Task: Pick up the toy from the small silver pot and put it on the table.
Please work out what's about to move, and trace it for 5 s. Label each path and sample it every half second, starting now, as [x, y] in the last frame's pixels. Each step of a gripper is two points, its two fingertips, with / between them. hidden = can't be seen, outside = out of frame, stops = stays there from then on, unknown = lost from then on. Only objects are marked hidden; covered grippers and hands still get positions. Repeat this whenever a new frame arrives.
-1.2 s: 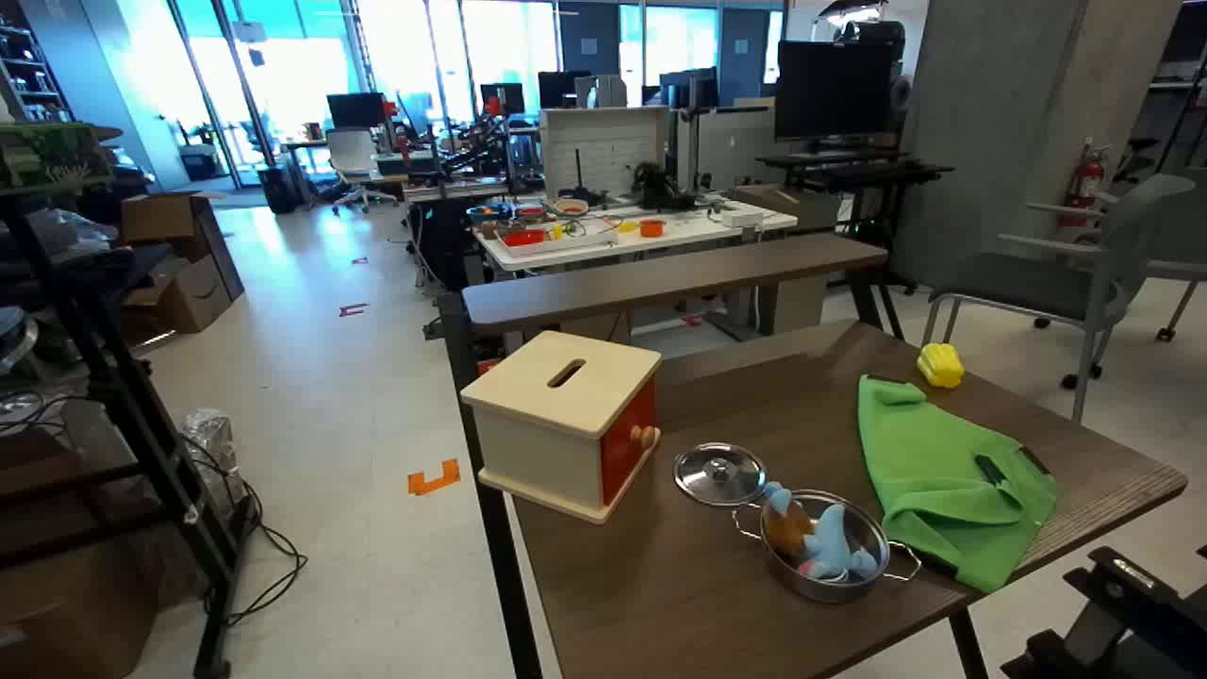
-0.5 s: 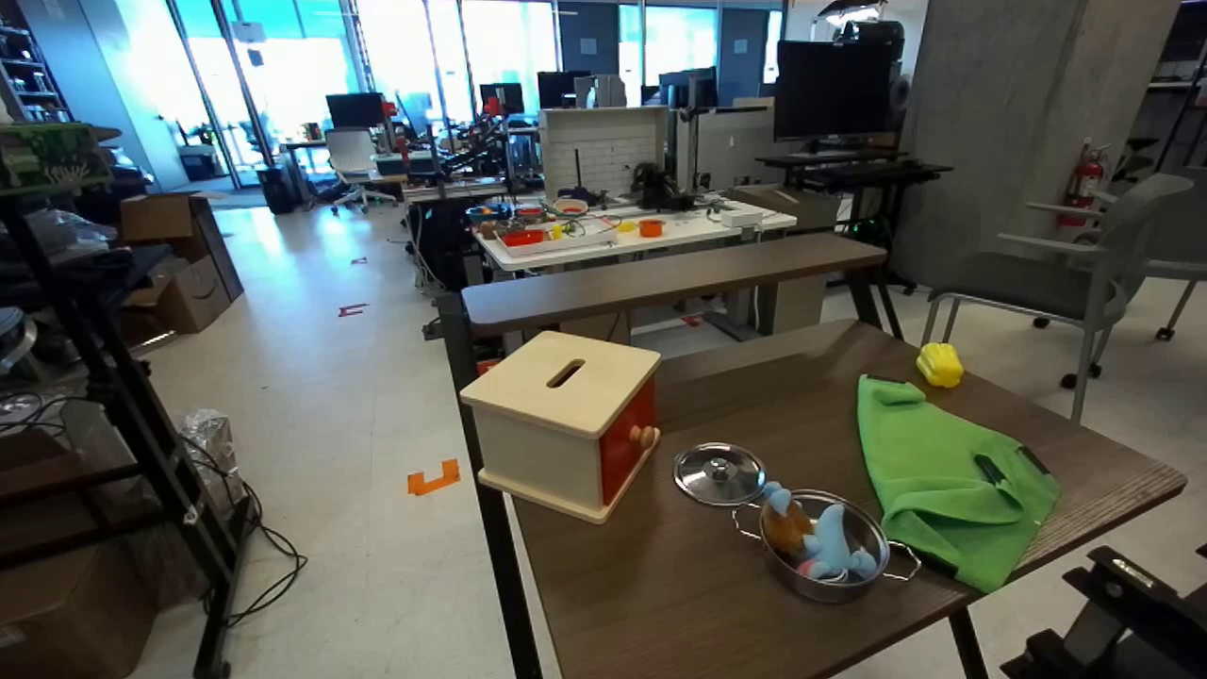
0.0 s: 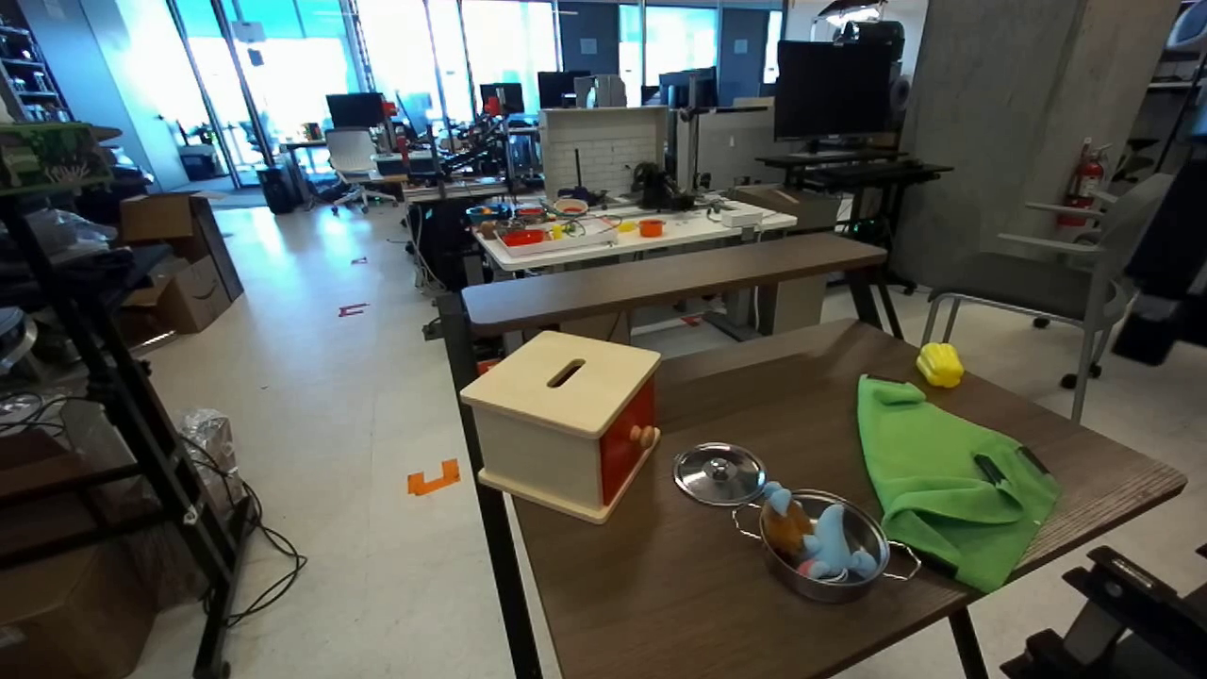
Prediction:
small silver pot: [826, 547] [826, 547] [824, 547] [821, 547] [806, 527] [807, 524] [811, 527] stops
gripper: [1204, 343]/[1146, 359] [944, 410]/[883, 427] [844, 493]/[785, 520] [794, 535]/[756, 556] [763, 536]/[753, 542] [764, 533]/[754, 538] [789, 525]/[749, 546] [797, 490]/[740, 518] [824, 488]/[766, 517] [824, 508]/[793, 524] [818, 517]/[815, 519]

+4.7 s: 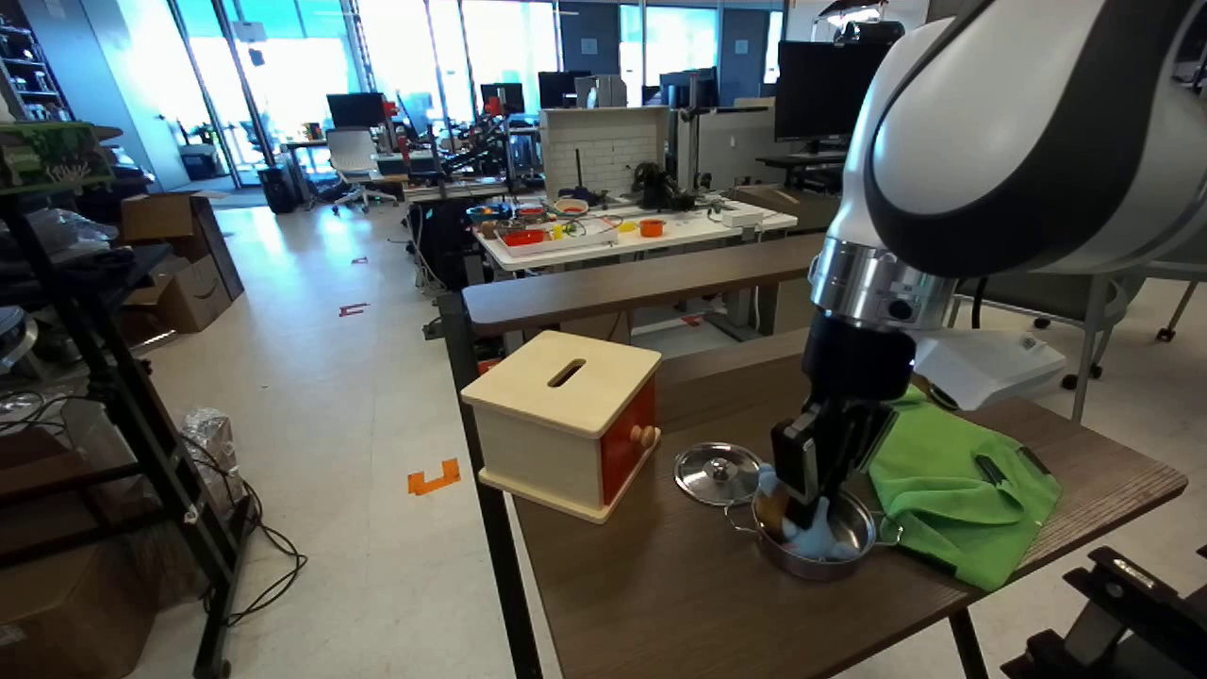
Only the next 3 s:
blue and brown plush toy: [800, 519] [810, 517] [824, 472] [824, 333] [813, 332] [804, 373] [800, 390]
gripper: [818, 512]/[799, 523] [823, 519]/[819, 521] [845, 482]/[841, 484] [837, 329]/[833, 329] [824, 333]/[821, 334] [816, 375]/[813, 375] [821, 383]/[792, 387]

